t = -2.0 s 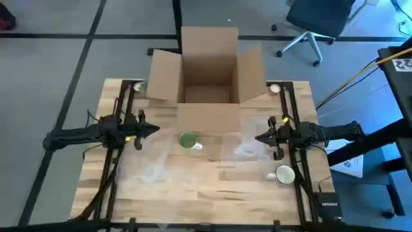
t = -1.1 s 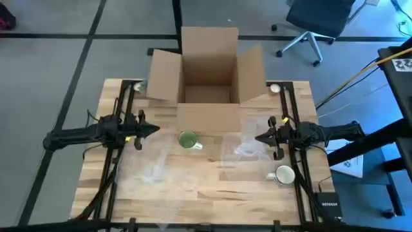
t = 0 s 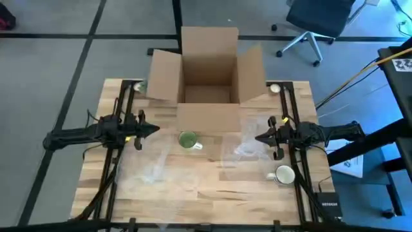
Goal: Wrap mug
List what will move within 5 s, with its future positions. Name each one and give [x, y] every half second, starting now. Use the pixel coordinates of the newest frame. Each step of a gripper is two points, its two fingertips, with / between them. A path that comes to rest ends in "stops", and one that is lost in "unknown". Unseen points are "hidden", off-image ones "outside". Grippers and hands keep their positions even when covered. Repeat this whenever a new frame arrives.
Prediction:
green and white mug: [189, 140] [189, 140] [189, 140] [189, 140] [189, 140] [188, 141] [186, 142] [184, 146] [177, 153] [166, 157] [154, 160]
open cardboard box: [207, 80] [207, 80] [207, 80] [207, 80] [207, 80] [207, 80] [206, 81] [206, 81] [206, 82] [203, 84] [201, 86]
left gripper: [160, 128]/[160, 128] [160, 128]/[160, 128] [160, 128]/[160, 126] [154, 115]/[154, 115] [178, 136]/[178, 133] [179, 138]/[179, 136] [180, 140]/[181, 138] [179, 145]/[180, 142] [172, 150]/[174, 148] [161, 154]/[162, 152] [149, 158]/[151, 155]
right gripper: [255, 137]/[255, 139] [255, 137]/[255, 139] [255, 137]/[255, 139] [255, 137]/[255, 139] [255, 137]/[255, 139] [255, 137]/[255, 139] [255, 137]/[255, 139] [255, 137]/[255, 139] [246, 144]/[246, 146] [225, 161]/[225, 163] [203, 179]/[204, 181]

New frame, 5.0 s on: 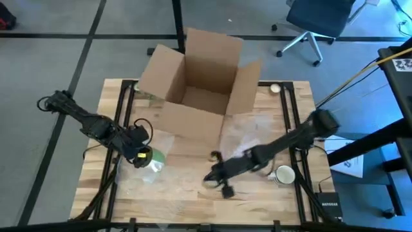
green and white mug: [154, 160] [152, 160] [153, 156] [156, 152] [160, 147] [165, 153] [171, 166] [176, 178] [175, 184] [171, 190] [168, 181]
clear bubble wrap sheet: [155, 176] [156, 176] [162, 176] [171, 176] [180, 176] [187, 177] [192, 178] [197, 179] stops
left gripper: [149, 158]/[151, 155] [147, 157]/[149, 155] [149, 155]/[151, 152] [153, 151]/[155, 148] [157, 147]/[158, 145] [162, 153]/[163, 150] [167, 165]/[168, 163] [171, 177]/[172, 174] [168, 184]/[169, 182] [163, 189]/[165, 186] [161, 180]/[162, 177]
right gripper: [203, 179]/[204, 181] [198, 177]/[199, 183] [199, 178]/[201, 185] [205, 181]/[206, 186] [210, 184]/[210, 187] [211, 184]/[211, 186] [209, 182]/[209, 184] [207, 177]/[208, 179] [208, 164]/[208, 166] [207, 168]/[207, 170] [195, 165]/[196, 167]

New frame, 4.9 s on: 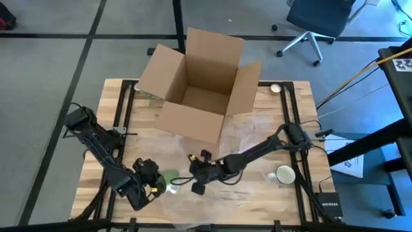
green and white mug: [169, 181] [162, 180] [169, 186] [177, 175] [181, 169] stops
clear bubble wrap sheet: [200, 180] [200, 179] [200, 179] [200, 179] [200, 179] [200, 179] [200, 179] [200, 179] [200, 179] [193, 173] [188, 169]
left gripper: [162, 179]/[164, 177] [154, 181]/[156, 179] [162, 184]/[163, 181] [172, 173]/[173, 171] [176, 168]/[178, 165] [174, 169]/[181, 163] [165, 169]/[173, 159] [162, 173]/[165, 161] [165, 171]/[165, 162] [164, 171]/[162, 164] [168, 171]/[165, 164]
right gripper: [194, 167]/[195, 169] [199, 160]/[200, 162] [201, 164]/[201, 168] [219, 182]/[218, 188] [226, 189]/[224, 196] [224, 192]/[223, 199] [231, 205]/[230, 211] [228, 202]/[226, 204] [222, 198]/[221, 200] [199, 177]/[198, 179] [184, 166]/[184, 168]

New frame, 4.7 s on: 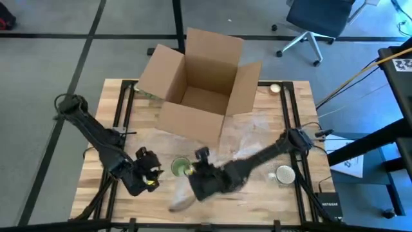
clear bubble wrap sheet: [191, 171] [186, 168] [181, 166] [180, 166] [178, 166] [177, 166] [178, 166] [179, 166] [179, 167] stops
left gripper: [164, 171]/[161, 164] [170, 171]/[168, 163] [176, 171]/[174, 163] [177, 169]/[176, 163] [176, 168]/[175, 164] stops
right gripper: [190, 169]/[189, 171] [181, 165]/[180, 167] [173, 161]/[173, 163] [173, 160]/[173, 162] [171, 164]/[171, 166] [169, 167]/[169, 169] [169, 165]/[170, 169] [169, 163]/[170, 169] [170, 164]/[172, 171] [172, 165]/[174, 175] [173, 166]/[176, 178]

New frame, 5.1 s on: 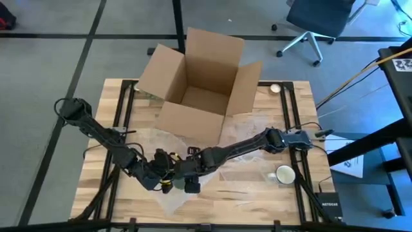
clear bubble wrap sheet: [179, 171] [178, 173] [179, 175] [182, 178] [182, 179] [184, 181] [184, 182] stops
left gripper: [175, 167]/[174, 164] [165, 181]/[163, 175] [168, 186]/[165, 177] [181, 184]/[176, 174] [178, 189]/[175, 182] [182, 188]/[178, 179] [181, 187]/[178, 180] [180, 184]/[178, 179] [180, 180]/[178, 177] stops
right gripper: [174, 166]/[176, 179] [176, 169]/[178, 179] [176, 169]/[178, 179] [176, 169]/[178, 179] [175, 171]/[177, 179] [173, 172]/[176, 181] [171, 174]/[174, 184] [171, 177]/[174, 186] [172, 179]/[176, 188] stops

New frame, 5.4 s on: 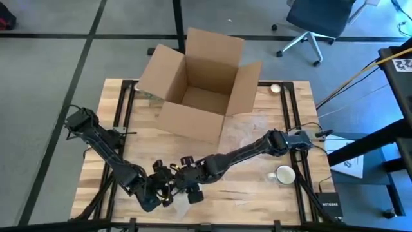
green and white mug: hidden hidden hidden hidden hidden hidden hidden hidden hidden [193, 188] [200, 193]
clear bubble wrap sheet: [185, 184] [187, 184] [187, 184] [188, 184] [188, 183] [188, 184] [188, 184] [188, 184] [190, 186] [195, 192] [200, 197]
left gripper: [180, 179]/[178, 175] [174, 192]/[174, 184] [177, 191]/[175, 183] [181, 187]/[178, 180] [182, 184]/[180, 180] [181, 179]/[179, 175] [180, 172]/[178, 167] [182, 180]/[178, 171] [182, 185]/[180, 176] [186, 187]/[184, 178] [187, 188]/[185, 180]
right gripper: [176, 179]/[179, 185] [178, 180]/[180, 185] [178, 180]/[180, 185] [178, 178]/[181, 185] [177, 178]/[181, 187] [177, 180]/[181, 188] [178, 181]/[181, 188] [178, 181]/[181, 188] [180, 179]/[183, 185] [188, 180]/[190, 186] [199, 189]/[202, 195]

